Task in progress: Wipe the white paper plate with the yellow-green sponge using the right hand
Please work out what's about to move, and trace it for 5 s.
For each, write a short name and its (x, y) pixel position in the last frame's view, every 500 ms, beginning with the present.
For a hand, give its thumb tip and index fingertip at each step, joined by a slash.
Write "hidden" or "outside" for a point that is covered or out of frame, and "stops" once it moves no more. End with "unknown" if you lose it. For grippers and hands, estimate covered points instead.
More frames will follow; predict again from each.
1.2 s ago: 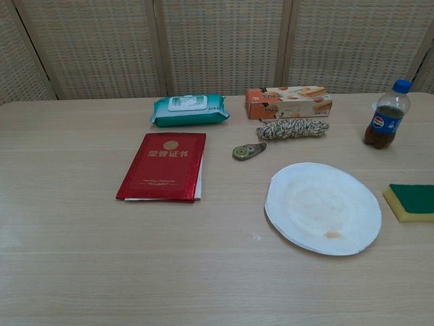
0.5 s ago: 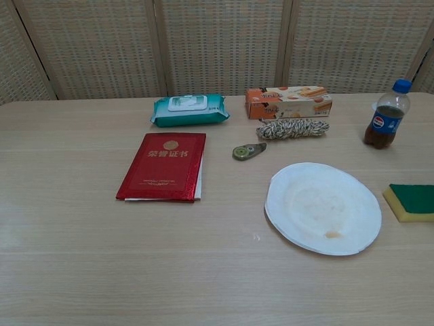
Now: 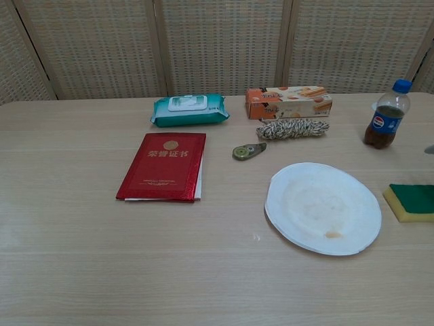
yellow-green sponge: (416, 202) (416, 202) (416, 202) (412, 193) (374, 162) (317, 169) (303, 195) (311, 220) (316, 229) (318, 218) (328, 211)
white paper plate: (323, 209) (323, 209) (323, 209) (323, 209) (323, 209) (323, 209) (323, 209) (325, 206) (330, 204) (336, 207) (336, 207)
right robot hand: (433, 214)/(424, 151) (433, 219)/(403, 161) (433, 220)/(397, 171) (421, 208)/(400, 176) (378, 178)/(362, 139) (321, 185)/(308, 145) (307, 212)/(294, 171) (316, 238)/(302, 197) (321, 246)/(306, 207) (322, 235)/(309, 195) (332, 227)/(317, 187)

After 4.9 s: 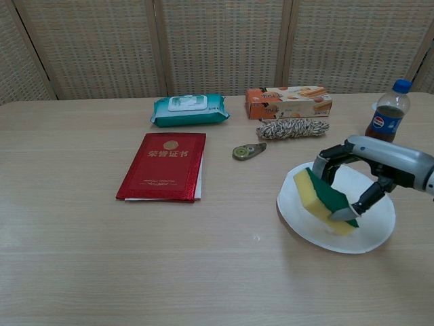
yellow-green sponge: (325, 202) (334, 233) (333, 232) (330, 219) (330, 209) (329, 222) (324, 221) (329, 191) (383, 150) (429, 186) (420, 204)
right robot hand: (330, 217)/(315, 177) (337, 249)/(321, 211) (336, 248)/(320, 210) (333, 235)/(318, 198) (334, 225)/(319, 189) (333, 239)/(316, 206) (327, 238)/(310, 204) (332, 207)/(318, 174) (381, 165)/(372, 132) (430, 201)/(418, 170) (422, 194)/(387, 129)

